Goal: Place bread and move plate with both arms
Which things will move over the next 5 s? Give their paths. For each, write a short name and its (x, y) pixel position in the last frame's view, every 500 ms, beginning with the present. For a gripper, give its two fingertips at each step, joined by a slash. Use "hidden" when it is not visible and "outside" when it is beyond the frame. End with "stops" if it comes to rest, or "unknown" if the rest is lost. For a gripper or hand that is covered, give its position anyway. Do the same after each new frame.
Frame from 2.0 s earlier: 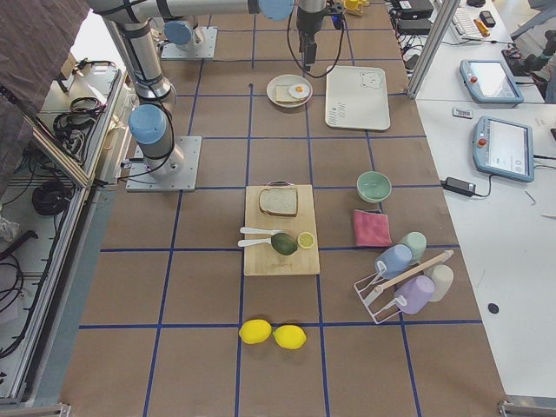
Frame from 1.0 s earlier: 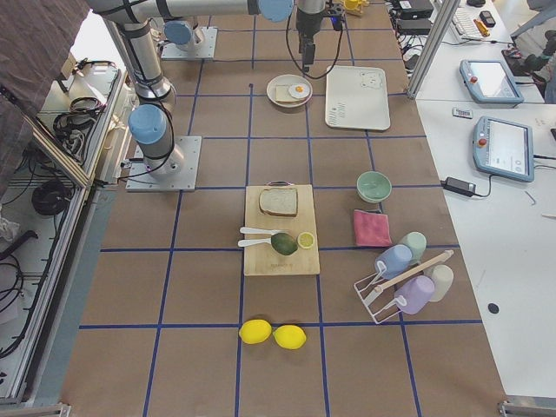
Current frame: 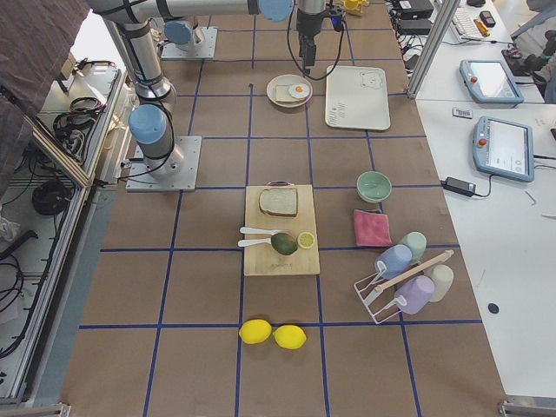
robot's right gripper: (302, 58)/(306, 74) (305, 54)/(309, 71) (306, 56)/(308, 73) (307, 59)/(308, 76) (310, 68)/(311, 84) (299, 112)/(297, 127) (294, 152)/(292, 167) (284, 175)/(283, 187) (283, 183)/(283, 193) (280, 188)/(281, 195) (280, 189)/(281, 195)

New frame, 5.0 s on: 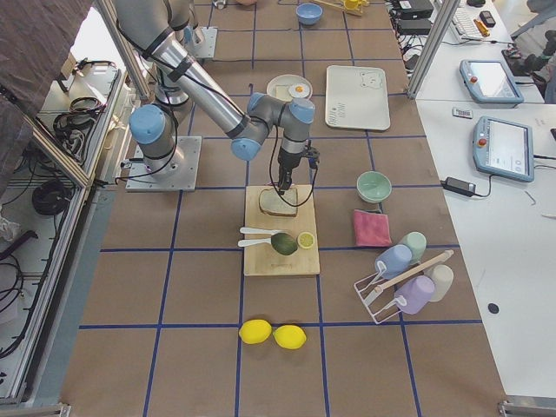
top bread slice: (278, 202) (278, 202) (279, 203) (279, 202) (282, 193) (289, 165) (300, 116) (298, 101) (296, 86) (294, 86) (292, 90)
robot's right gripper: (280, 189)/(281, 195) (279, 190)/(280, 196) (277, 194)/(278, 196) (279, 194)/(279, 195) (281, 188)/(281, 189) (288, 157)/(288, 158) (299, 104)/(300, 104) (301, 73)/(301, 73) (294, 72)/(294, 73) (291, 77)/(291, 78) (291, 78)/(291, 80)

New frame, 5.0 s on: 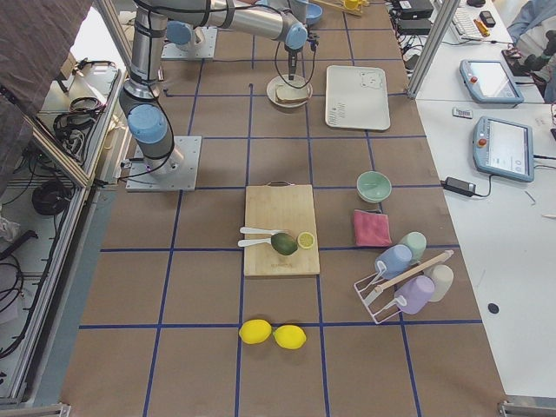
top bread slice: (292, 90) (292, 90) (292, 90) (292, 90) (292, 90) (293, 90) (293, 89) (294, 88) (299, 86) (306, 82) (327, 76)
round white plate: (289, 90) (289, 90) (289, 90) (289, 90) (289, 90) (290, 90) (290, 90) (291, 90) (295, 86) (303, 81) (323, 76)
bread slice with fried egg: (291, 93) (291, 93) (291, 93) (291, 93) (291, 93) (291, 93) (292, 92) (293, 92) (297, 89) (304, 85) (325, 79)
robot's left gripper: outside outside outside/(289, 1) (295, 13)/(295, 24) (295, 49)/(294, 59) (293, 67)/(293, 74) (291, 73)/(291, 78) (291, 78)/(291, 79) (294, 76)/(294, 77) (303, 66)/(303, 66) (320, 56)/(321, 57)
robot's right gripper: (291, 79)/(291, 80) (298, 60)/(300, 71) (307, 56)/(310, 70) (301, 49)/(304, 64) (304, 54)/(309, 70) stops

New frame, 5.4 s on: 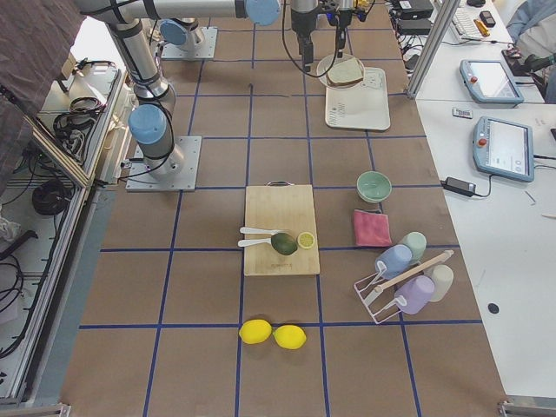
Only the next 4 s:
top bread slice: (345, 71) (358, 81) (360, 86) (360, 91) stops
round white plate: (341, 71) (354, 82) (356, 88) (355, 92) stops
bread slice with fried egg: (342, 75) (355, 85) (356, 89) (355, 93) stops
robot's left gripper: (341, 58)/(341, 59) (353, 69)/(353, 69) (351, 73)/(352, 74) (350, 58)/(353, 62) (341, 24)/(343, 32) outside outside outside outside

